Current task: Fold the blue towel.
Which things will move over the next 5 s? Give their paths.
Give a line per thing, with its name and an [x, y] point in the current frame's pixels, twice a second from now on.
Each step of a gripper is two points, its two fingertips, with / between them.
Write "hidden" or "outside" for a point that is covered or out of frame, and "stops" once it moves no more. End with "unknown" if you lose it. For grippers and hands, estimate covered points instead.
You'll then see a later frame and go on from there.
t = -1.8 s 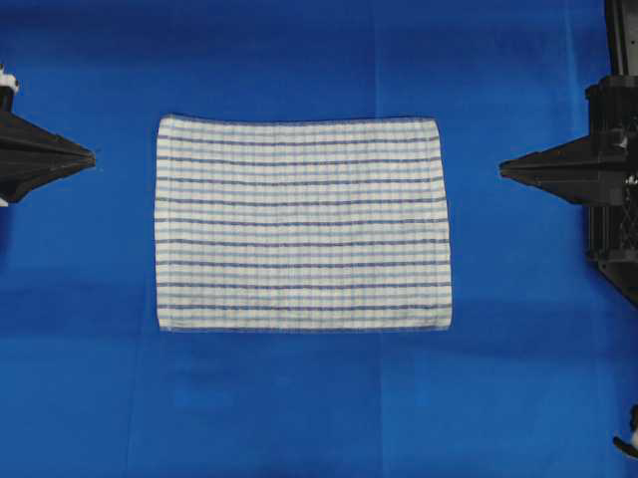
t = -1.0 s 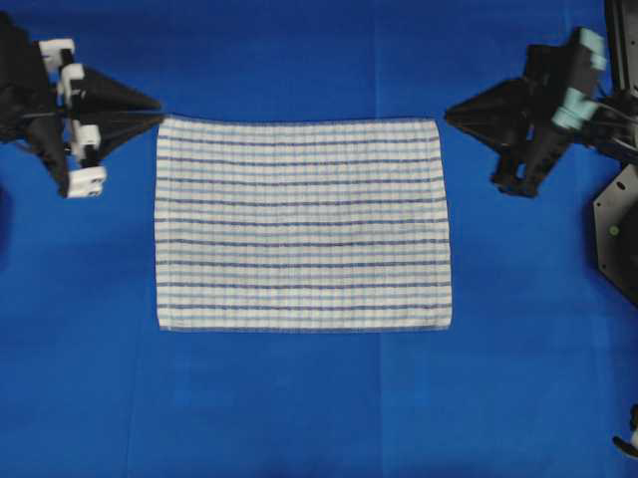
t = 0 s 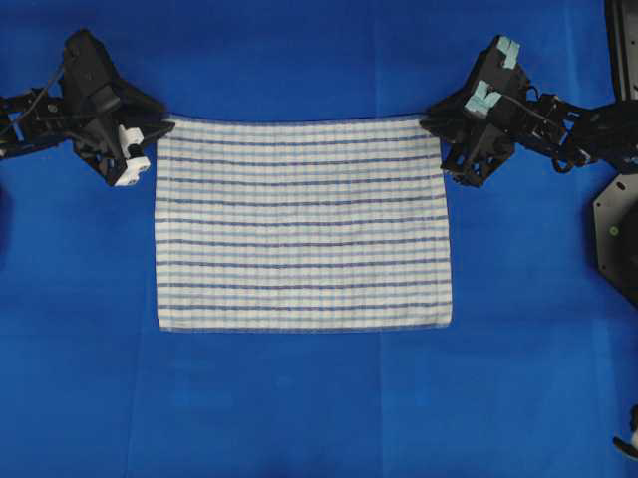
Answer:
blue-striped white towel: [303, 224] [304, 221] [304, 221] [304, 240] [304, 264] [303, 272] stops
robot's left gripper: [165, 110]/[174, 128] [174, 123]/[177, 129] [171, 112]/[174, 118] [171, 180]/[172, 187] [162, 260]/[161, 267] [158, 283]/[156, 291] [169, 291]/[167, 299] [174, 256]/[167, 303] [181, 204]/[180, 248] [177, 215]/[178, 243] [176, 230]/[177, 235]
robot's right gripper: [425, 125]/[435, 110] [427, 119]/[430, 115] [431, 113]/[434, 109] [438, 168]/[440, 164] [449, 243]/[450, 239] [449, 274]/[449, 269] [447, 278]/[447, 273] [444, 304]/[448, 249] [433, 237]/[447, 187] [433, 234]/[443, 203] [437, 228]/[438, 224]

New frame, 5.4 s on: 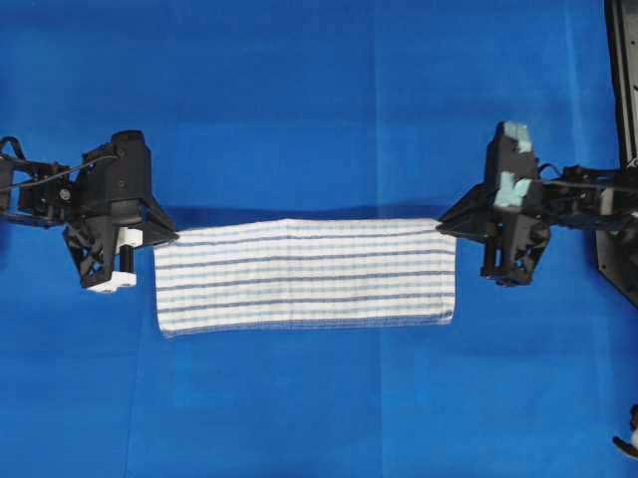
blue-striped white towel: [304, 275] [313, 270] [323, 245] [343, 207] [369, 192] [384, 195] [350, 196] [341, 201] [326, 207] [311, 213] [311, 213]
robot's left gripper: [176, 231]/[176, 236] [182, 264]/[182, 270] [227, 297]/[227, 303] [316, 320]/[316, 326] [397, 332]/[397, 338] [403, 330]/[403, 336] [347, 329]/[347, 335] [330, 332]/[329, 338] [319, 313]/[313, 376] [265, 225]/[265, 282] [225, 179]/[230, 234]
robot's right gripper: [440, 227]/[441, 223] [456, 234]/[456, 230] [420, 163]/[422, 159] [383, 83]/[385, 79] [374, 40]/[376, 36] [375, 33]/[378, 28] [333, 41]/[336, 36] [318, 51]/[320, 47] [306, 78]/[329, 24] [351, 90]/[375, 37] [409, 133]/[433, 83]

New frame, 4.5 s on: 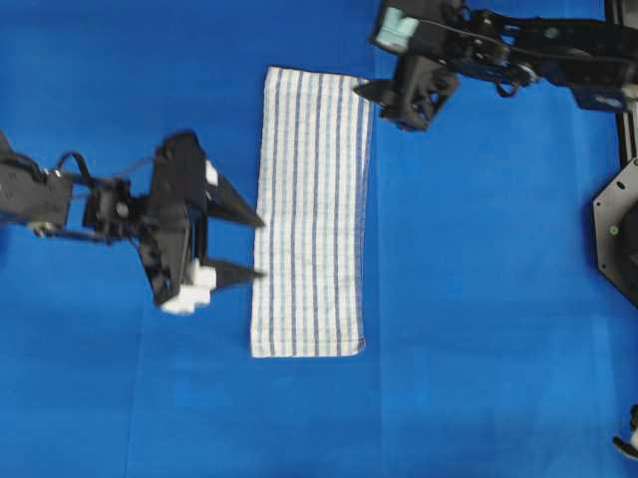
blue-striped white towel: [311, 213] [311, 213] [311, 213] [311, 213] [311, 213] [311, 213] [310, 211] [310, 211] [309, 238] [308, 267] [307, 280]
robot's left gripper: [263, 220]/[264, 277] [223, 179]/[228, 233] [217, 148]/[226, 200] [235, 57]/[256, 105] [257, 47]/[279, 90] [275, 66]/[281, 79] [279, 73]/[282, 78] [283, 72]/[285, 78] [275, 136]/[276, 142] [259, 262]/[259, 269] [257, 315]/[255, 322]
robot's right gripper: [353, 91]/[377, 38] [411, 136]/[435, 86] [409, 144]/[432, 93] [365, 87]/[395, 43] [350, 94]/[381, 57] [360, 93]/[368, 84] [361, 93]/[364, 89] [366, 87]/[369, 83] [367, 145]/[369, 140] [360, 246]/[361, 240] [355, 294]/[356, 288]

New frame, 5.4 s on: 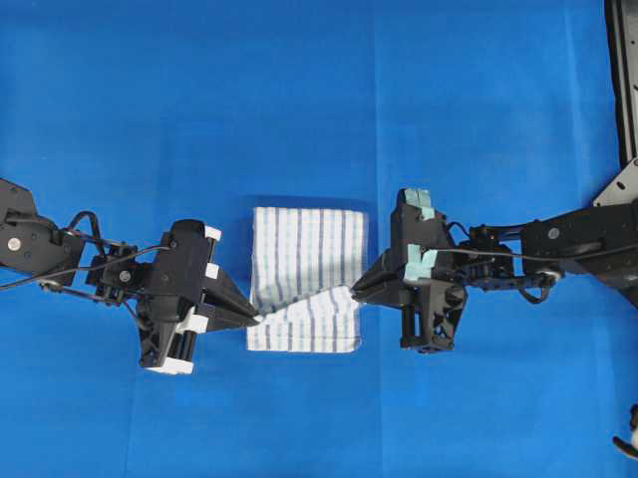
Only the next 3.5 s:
robot's left gripper: [256, 317]/[255, 323] [259, 291]/[249, 354] [256, 287]/[243, 353] [209, 235]/[192, 306] [127, 198]/[109, 269] [94, 193]/[78, 261] stops
robot's right gripper: [356, 297]/[357, 291] [353, 332]/[359, 271] [363, 328]/[363, 266] [435, 268]/[429, 198] [517, 252]/[507, 182] [513, 250]/[508, 185] stops

